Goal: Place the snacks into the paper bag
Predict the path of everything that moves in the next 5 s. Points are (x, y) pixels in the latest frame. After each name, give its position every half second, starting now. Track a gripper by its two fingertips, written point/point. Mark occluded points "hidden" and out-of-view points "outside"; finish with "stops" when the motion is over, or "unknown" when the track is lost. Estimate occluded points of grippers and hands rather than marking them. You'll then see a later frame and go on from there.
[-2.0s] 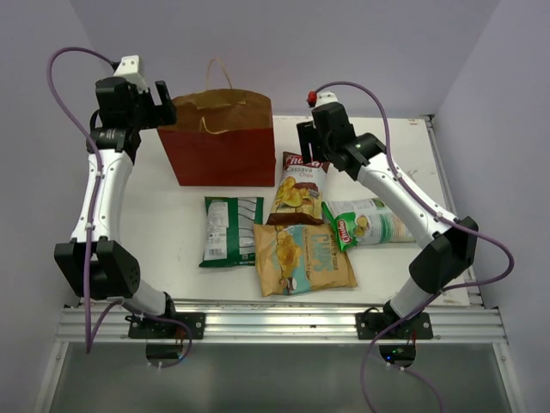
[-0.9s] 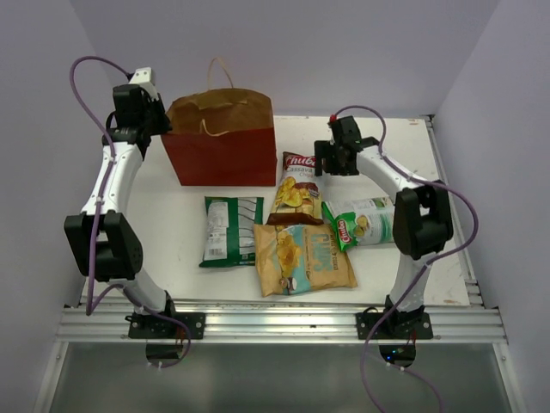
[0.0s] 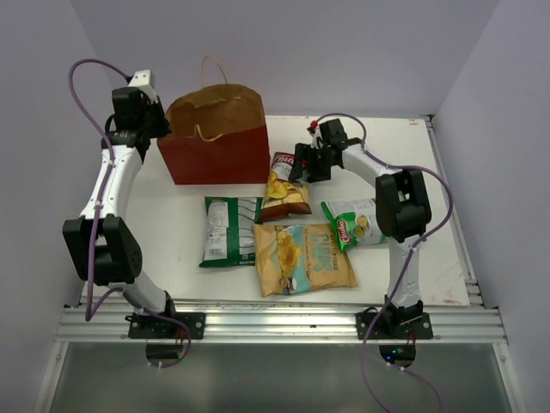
red paper bag: (215, 135) (216, 135) (232, 139) (251, 142) (254, 145) (257, 152) (260, 159) (263, 163) stops
brown Chuba cassava chips bag: (285, 188) (290, 170) (314, 101) (299, 57) (282, 68) (276, 112) (273, 127) (275, 144) (270, 161) (266, 161) hidden
robot's left gripper: (169, 122)/(169, 122) (168, 123)/(168, 123) (180, 126)/(180, 126) (203, 135)/(203, 135) (203, 134)/(203, 134) (206, 137)/(206, 137) (208, 132)/(208, 132) stops
robot's right gripper: (290, 181)/(307, 182) (301, 171)/(301, 171) (333, 85)/(333, 85) (311, 43)/(311, 43) (290, 66)/(290, 66) (281, 111)/(281, 111) (274, 121)/(274, 121) (280, 146)/(280, 146) (267, 160)/(288, 134) (255, 152)/(278, 122) (231, 246)/(243, 220)

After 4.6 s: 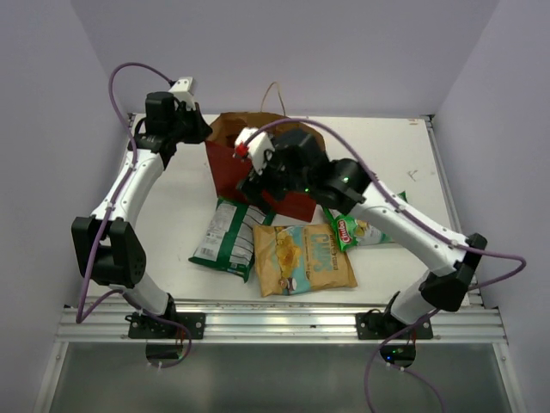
red paper bag: (265, 164) (263, 161) (261, 158) (260, 158) (259, 158) (258, 159) (257, 160) stops
dark green snack bag: (232, 237) (231, 238) (233, 234) (232, 210) (228, 170) (235, 119) (253, 139) (258, 144) (267, 151) (268, 156) (268, 158)
tan and teal chips bag: (303, 259) (303, 259) (305, 260) (310, 267) (315, 274) stops
robot's left gripper: (212, 130)/(212, 130) (209, 129)/(209, 129) (207, 130)/(207, 130) (207, 131)/(207, 131) (207, 131)/(207, 131) (206, 134)/(206, 134) (206, 137)/(206, 137) (206, 140)/(206, 140) (205, 144)/(205, 144) stops
robot's right gripper: (248, 196)/(265, 167) (219, 248)/(231, 221) (221, 250)/(230, 231) (233, 234)/(233, 234) (225, 161)/(225, 161) (239, 89)/(239, 89) (251, 133)/(251, 132) (254, 138)/(254, 138) (268, 153)/(269, 153) (293, 150)/(328, 137) (329, 212)/(357, 201)

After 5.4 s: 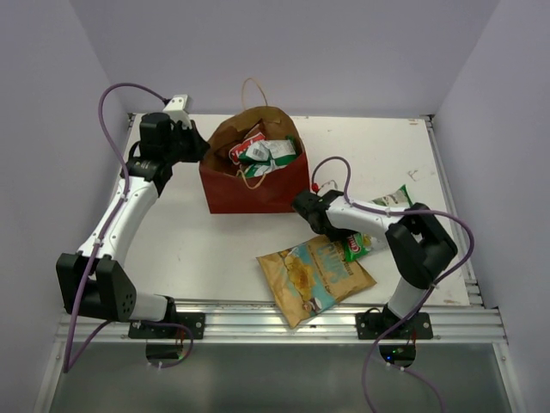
red paper bag: (254, 162) (254, 162) (255, 162) (255, 162) (256, 163) (257, 161) (258, 157) (260, 155) stops
brown Chuba cassava chips bag: (257, 156) (257, 156) (257, 156) hidden (258, 155) (258, 151) (258, 148) (258, 145) stops
green and white Chuba chips bag: (376, 222) (364, 182) (302, 78) (239, 140) (241, 153) (246, 155) (252, 157) (257, 159) stops
robot's left gripper: (210, 145)/(210, 145) (211, 145)/(211, 145) (211, 145)/(211, 145) (210, 146)/(210, 146) (211, 149)/(211, 149) (206, 147)/(206, 147) (208, 142)/(208, 142) (229, 139)/(238, 138) (219, 133)/(236, 130) (220, 146)/(236, 142) (232, 140)/(232, 140)
robot's right gripper: (347, 234)/(359, 229) (350, 189)/(350, 189) (280, 82)/(280, 82) (236, 147)/(236, 147) (246, 158)/(246, 158) (247, 141)/(247, 141) (270, 159)/(270, 159) (268, 165)/(268, 165) (266, 169)/(266, 169) stops

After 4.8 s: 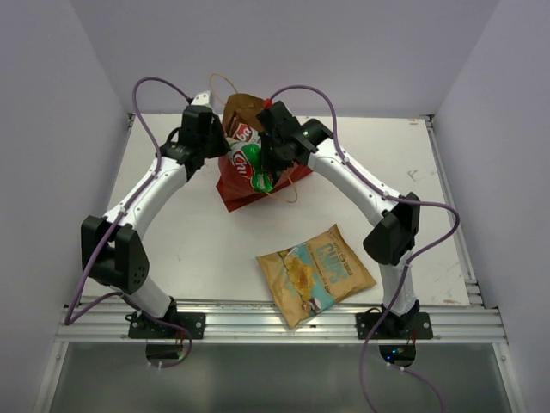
red paper bag: (260, 155) (263, 153) (267, 157) (271, 153) (270, 151) (266, 153) (266, 154) (265, 155) stops
brown Chuba cassava chips bag: (258, 145) hidden hidden (272, 146) (269, 147) (264, 148) (262, 148) (261, 149) hidden hidden hidden
dark green snack bag: (275, 160) (278, 165) (281, 174) (287, 164) (290, 156) (288, 151) (287, 151) hidden (286, 156) (286, 156) (289, 163)
tan and teal chips bag: (315, 274) (315, 274) (315, 274) (315, 274) (315, 274) (315, 276) (313, 275) (308, 191) (269, 146) (255, 119) (269, 146)
robot's left gripper: (229, 144)/(229, 144) (239, 140)/(239, 140) (240, 145)/(240, 145) (245, 136)/(245, 136) (240, 138)/(240, 138) (230, 139)/(230, 139) (229, 141)/(229, 141) stops
robot's right gripper: (266, 169)/(266, 169) (257, 172)/(257, 172) (253, 176)/(254, 176) (266, 152)/(297, 144) (298, 226)/(324, 212) (293, 265)/(315, 250) (296, 264)/(297, 264) (284, 170)/(284, 170) (257, 123)/(257, 123) (242, 98)/(243, 98) (260, 137)/(260, 137)

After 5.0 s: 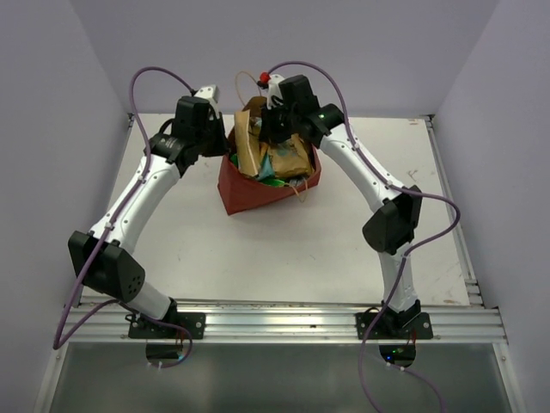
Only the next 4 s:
red paper bag: (269, 157) (273, 159) (273, 159) (273, 159) (273, 159) (273, 159) (271, 155) (260, 194) (263, 201)
dark green snack bag: (289, 163) (291, 170) (291, 173) (291, 173) (291, 173) (291, 173) (280, 174) (273, 212) (274, 224)
green and white Chuba chips bag: (258, 168) (256, 173) (255, 176) (255, 176) (255, 176) (255, 176) (246, 180) (238, 210) (235, 223)
tan and teal chips bag: (271, 149) (276, 158) (278, 162) (278, 159) (278, 158) (278, 159) (261, 158) (257, 190) (256, 200)
robot's left gripper: (230, 145)/(230, 145) (231, 145)/(231, 145) (230, 149)/(230, 149) (231, 148)/(231, 148) (231, 148)/(231, 148) (231, 148)/(231, 148) (222, 154)/(222, 154) (214, 169)/(214, 169) (210, 188)/(215, 188)
robot's right gripper: (262, 138)/(262, 138) (275, 149)/(275, 149) (271, 155)/(272, 155) (280, 140)/(305, 129) (301, 156)/(325, 146) (324, 151)/(324, 151) (310, 139)/(310, 139) (313, 190)/(313, 190) (308, 206)/(311, 204)

